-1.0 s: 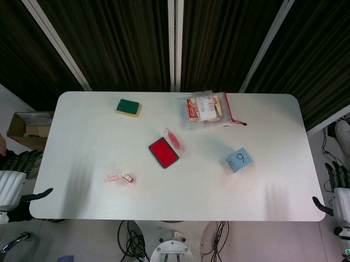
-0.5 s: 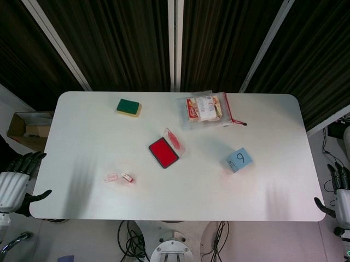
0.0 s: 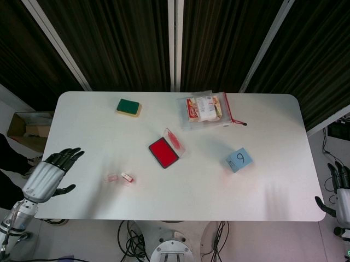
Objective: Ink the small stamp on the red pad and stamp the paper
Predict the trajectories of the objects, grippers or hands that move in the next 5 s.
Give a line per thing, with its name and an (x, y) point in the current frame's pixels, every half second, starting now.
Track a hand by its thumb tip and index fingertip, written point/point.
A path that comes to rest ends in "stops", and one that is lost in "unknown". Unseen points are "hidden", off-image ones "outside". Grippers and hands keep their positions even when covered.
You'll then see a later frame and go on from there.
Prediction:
small white and red stamp: (127, 178) (127, 178) (127, 178) (127, 178) (128, 178) (131, 175) (147, 161) (167, 153) (166, 151) (161, 149) (135, 151)
left robot hand: (75, 186)/(84, 152) (119, 188)/(137, 165) (125, 185)/(141, 168) (126, 182)/(135, 172) (127, 181)/(131, 174) (131, 179)/(133, 172) (147, 165)/(150, 158) (167, 157)/(171, 149) (167, 155)/(169, 147) (162, 153)/(163, 145) (136, 155)/(137, 148)
right robot hand: (316, 197)/(329, 164) (321, 201)/(334, 168) stops

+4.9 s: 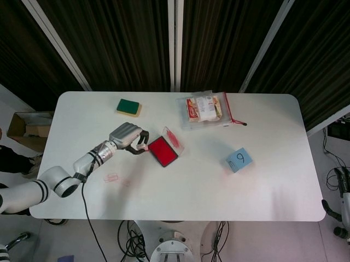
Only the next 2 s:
small white and red stamp: (142, 147) (104, 169) (106, 172) stops
left robot hand: (144, 151)/(145, 144) (104, 172)/(105, 165) (106, 175)/(107, 168) (105, 173)/(109, 167) (104, 174)/(110, 166)

